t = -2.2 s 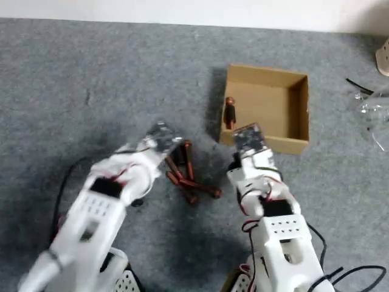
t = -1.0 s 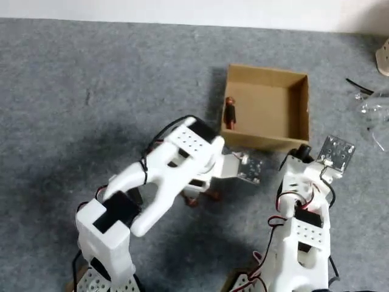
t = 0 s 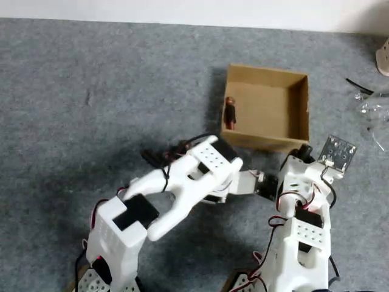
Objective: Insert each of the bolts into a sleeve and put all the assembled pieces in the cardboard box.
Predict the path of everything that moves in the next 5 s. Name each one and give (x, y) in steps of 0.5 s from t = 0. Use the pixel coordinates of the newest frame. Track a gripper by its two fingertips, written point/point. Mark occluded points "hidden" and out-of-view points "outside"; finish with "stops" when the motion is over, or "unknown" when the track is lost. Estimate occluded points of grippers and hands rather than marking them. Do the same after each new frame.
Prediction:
copper bolt: hidden hidden hidden hidden (185, 146) (126, 131) (116, 132) stops
black sleeve: (304, 153) (304, 153) (303, 151) (302, 149) (298, 147) (282, 147) (264, 145) (260, 141) (257, 144) (264, 150) (241, 138)
left gripper: (204, 183)/(201, 193) (203, 182)/(201, 190) (194, 161)/(196, 168) (185, 139)/(191, 146) (183, 139)/(190, 145) (121, 127)/(131, 128) (112, 129)/(122, 129) (113, 130)/(123, 131) stops
right gripper: (297, 151)/(310, 157) (297, 151)/(310, 157) (296, 149)/(309, 154) (295, 146)/(309, 152) (291, 145)/(305, 150) (275, 146)/(288, 150) (258, 145)/(271, 148) (253, 141)/(266, 143) (250, 144)/(264, 145) (257, 148)/(270, 151) (234, 139)/(247, 137)

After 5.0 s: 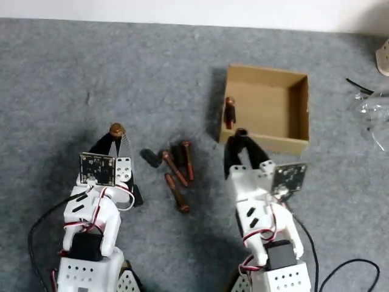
copper bolt: (117, 134) (139, 131) (146, 129) (163, 137) (166, 138) (169, 139) (171, 140) (171, 140) (171, 140) (171, 140) (168, 138)
black sleeve: (241, 138) (195, 159) (183, 168) (187, 168) (188, 168) (188, 169) (188, 169) (188, 169) (188, 170) (188, 170) (186, 167)
left gripper: (114, 131)/(124, 132) (135, 128)/(148, 127) (143, 127)/(158, 124) (159, 135)/(174, 133) (162, 136)/(177, 134) (165, 137)/(180, 135) (167, 137)/(182, 136) (167, 137)/(182, 136) (167, 137)/(182, 136) (167, 137)/(182, 136) (163, 136)/(178, 134)
right gripper: (234, 139)/(247, 137) (189, 162)/(202, 157) (177, 171)/(189, 164) (181, 171)/(193, 163) (182, 172)/(193, 163) (182, 172)/(194, 164) (182, 173)/(194, 164) (182, 173)/(194, 164) (182, 173)/(193, 165) (182, 173)/(193, 165) (180, 170)/(191, 161)

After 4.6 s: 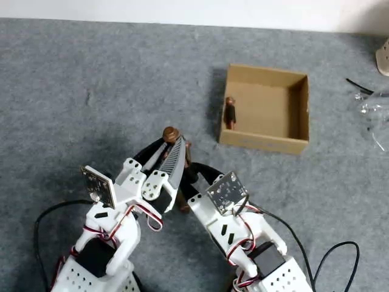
copper bolt: (171, 140) (167, 138) (180, 148) (196, 149) (212, 151) (226, 151) (237, 147) (240, 146) (244, 139) (248, 127) (253, 114)
black sleeve: (188, 170) (185, 166) (188, 160) (201, 157) (213, 154) (226, 151) (237, 147) (240, 147) hidden hidden hidden
left gripper: (167, 137)/(182, 136) (162, 136)/(177, 134) (174, 146)/(190, 144) (153, 139)/(166, 137) (132, 133)/(142, 131) (115, 128)/(123, 127) (118, 134)/(122, 134) stops
right gripper: (182, 173)/(193, 165) (180, 170)/(191, 161) (182, 164)/(194, 155) (195, 158)/(207, 151) (207, 153)/(220, 147) (219, 148)/(233, 144) (229, 145)/(244, 142) (232, 146)/(248, 143) (236, 140)/(251, 137) (242, 129)/(255, 126) (247, 117)/(260, 116)

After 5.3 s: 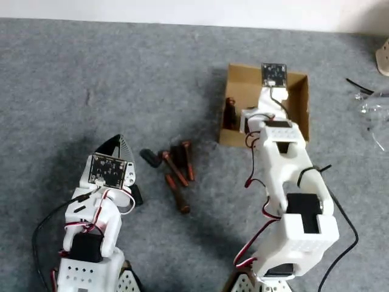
copper bolt: (177, 193) (177, 193) (177, 193) (177, 193) hidden hidden hidden (174, 199) hidden (173, 204) (173, 204)
copper bolt: (174, 168) (174, 168) (174, 168) (174, 168) hidden hidden hidden hidden (172, 176) (173, 168) hidden
left gripper: (119, 135)/(122, 136) (119, 135)/(122, 136) (103, 132)/(106, 133) (100, 132)/(104, 133) (93, 132)/(97, 133) (91, 132)/(94, 133) stops
right gripper: (247, 118)/(264, 116) (242, 134)/(259, 131) (190, 175)/(205, 165) (176, 183)/(189, 173) (171, 192)/(183, 182) (169, 194)/(182, 183) (169, 194)/(181, 183) (174, 189)/(186, 179) (174, 190)/(187, 179) (162, 191)/(174, 181) (158, 160)/(171, 150)

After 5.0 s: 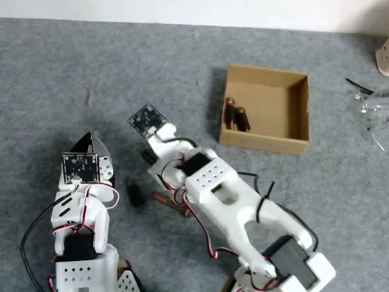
copper bolt: hidden hidden (174, 170) hidden (164, 177) stops
black sleeve: hidden hidden hidden hidden hidden hidden hidden hidden (204, 162) (222, 169) (228, 167)
black sleeve: (150, 158) (150, 158) (150, 158) (146, 161) (138, 166) (134, 168) stops
right gripper: (158, 160)/(171, 150) (165, 158)/(180, 149) (167, 158)/(184, 149) (165, 161)/(183, 150) (167, 162)/(184, 152) (170, 160)/(184, 153) (176, 159)/(187, 153) (186, 162)/(197, 156) (200, 170)/(212, 164) (216, 178)/(230, 173) (222, 176)/(236, 172)

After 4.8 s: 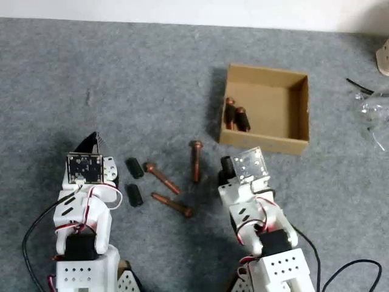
black sleeve: (228, 167) (228, 167) (228, 167) (228, 167) (229, 166) (233, 170) (240, 171) (245, 167) (246, 165) (247, 162) (248, 161)
left gripper: (95, 132)/(98, 133) (92, 133)/(95, 133) (91, 133)/(94, 133) (90, 133)/(94, 133) (89, 133)/(93, 133) (93, 133)/(100, 134) (104, 129)/(117, 132) (125, 132)/(140, 136) (150, 141)/(165, 146) (176, 150)/(191, 155) (187, 154)/(199, 159)
right gripper: (222, 176)/(236, 172) (222, 176)/(236, 172) (222, 176)/(236, 172) (222, 176)/(236, 172) (223, 175)/(237, 171) (227, 178)/(241, 175) (233, 178)/(248, 176) (237, 174)/(252, 173) (239, 172)/(253, 170) (240, 169)/(255, 168) (241, 169)/(255, 167)

